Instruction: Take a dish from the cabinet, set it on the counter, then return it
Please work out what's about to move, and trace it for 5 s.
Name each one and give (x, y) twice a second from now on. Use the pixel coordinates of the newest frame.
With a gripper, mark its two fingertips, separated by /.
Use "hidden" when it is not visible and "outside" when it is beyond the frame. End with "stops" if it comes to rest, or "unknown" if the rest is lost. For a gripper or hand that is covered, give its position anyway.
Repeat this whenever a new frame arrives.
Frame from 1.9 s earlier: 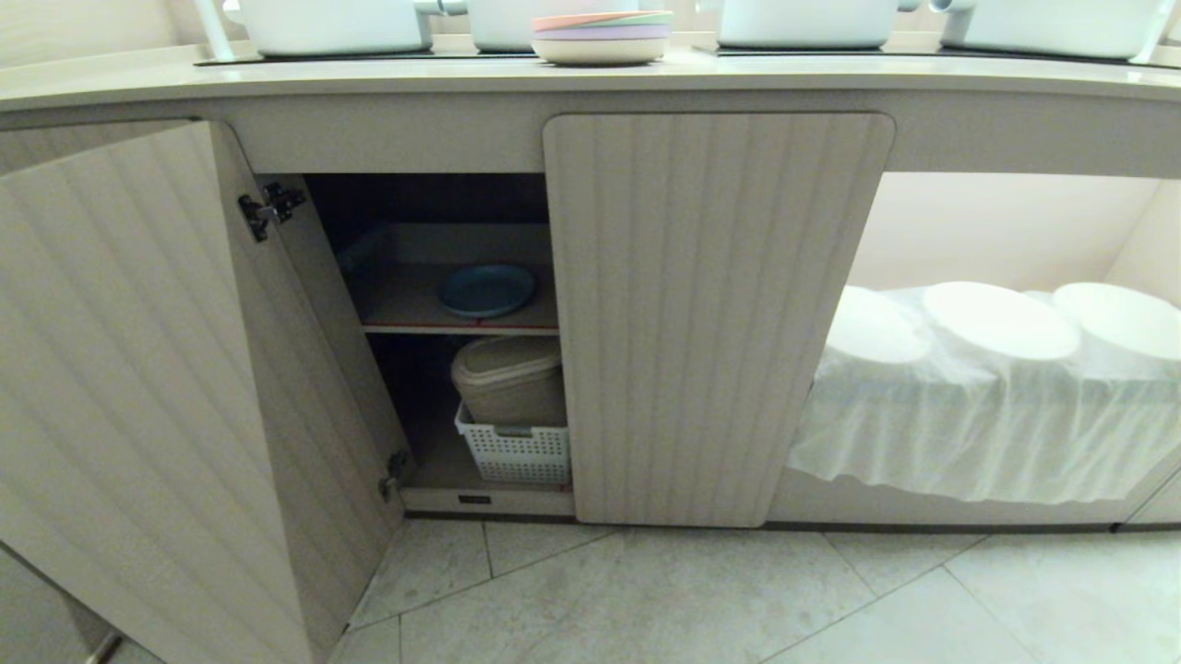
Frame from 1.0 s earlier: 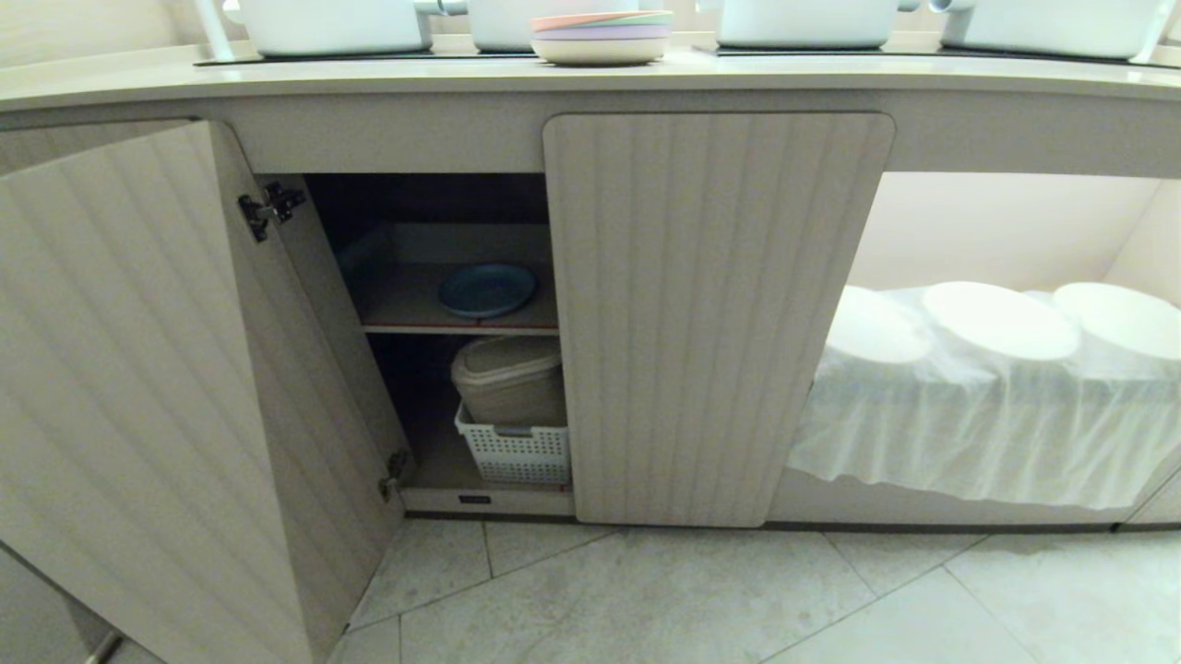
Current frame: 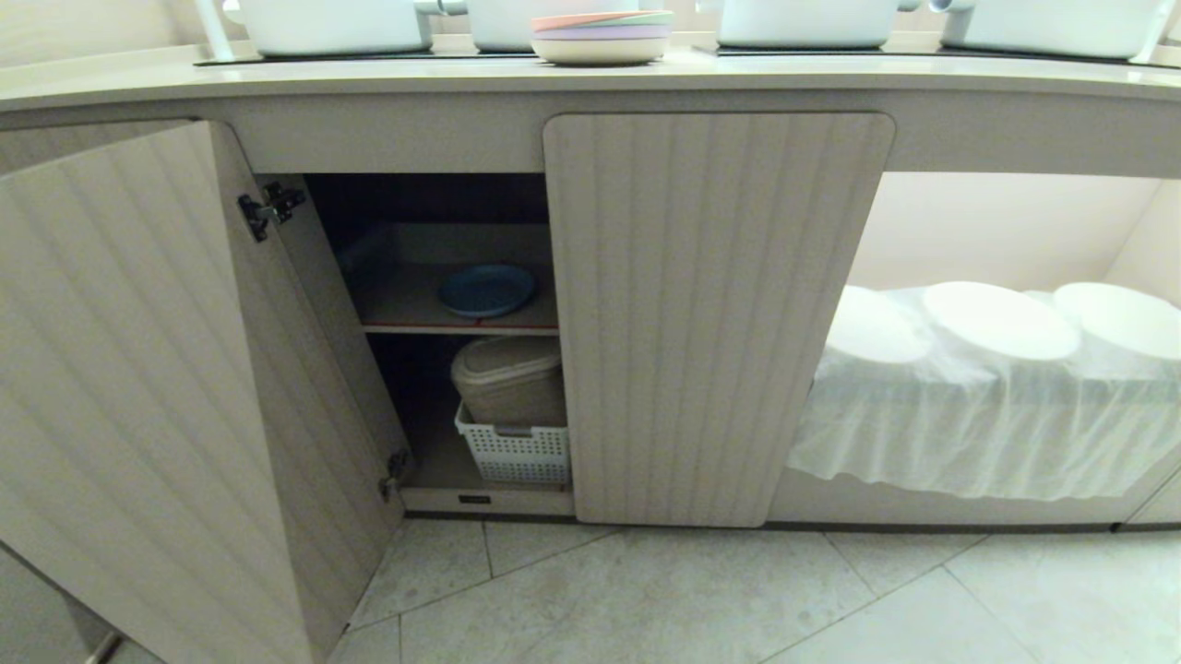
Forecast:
beige ribbed cabinet door: (162, 393) (161, 393) (196, 391) (244, 384) (293, 376) stops
robot's left gripper: outside outside outside outside outside outside outside outside outside (7, 435)/(11, 434) (5, 457)/(9, 455)

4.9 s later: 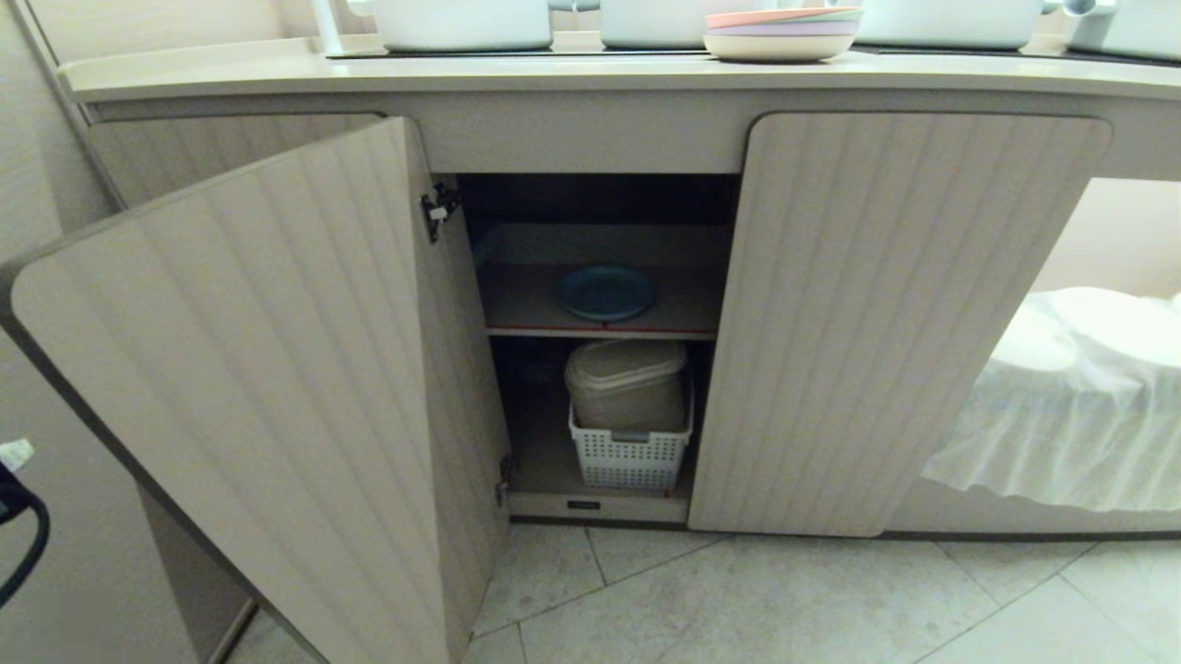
beige ribbed cabinet door: (299, 376) (299, 376) (299, 376) (328, 376) (367, 376) (411, 376) (505, 363) (576, 346) (581, 332) (583, 322) (582, 317)
robot's left gripper: (4, 455)/(8, 453) (87, 457)/(89, 456) (186, 458)/(187, 456) (260, 442)/(261, 440) (318, 430)/(319, 429) (385, 381)/(386, 379) (491, 352)/(493, 350) (587, 293)/(589, 292) (620, 241)/(622, 240) (582, 230)/(584, 229) (521, 336)/(524, 336)

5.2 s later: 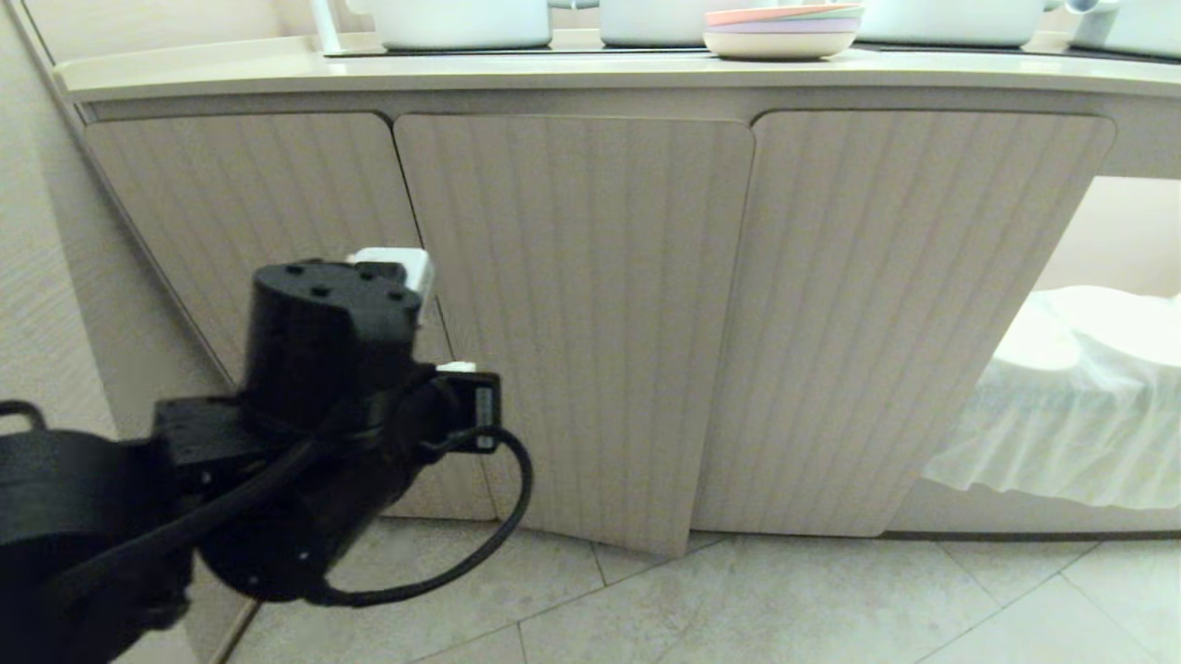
robot's left gripper: (451, 366)/(454, 366) (165, 463)/(169, 463) (39, 629)/(44, 628) outside outside stops

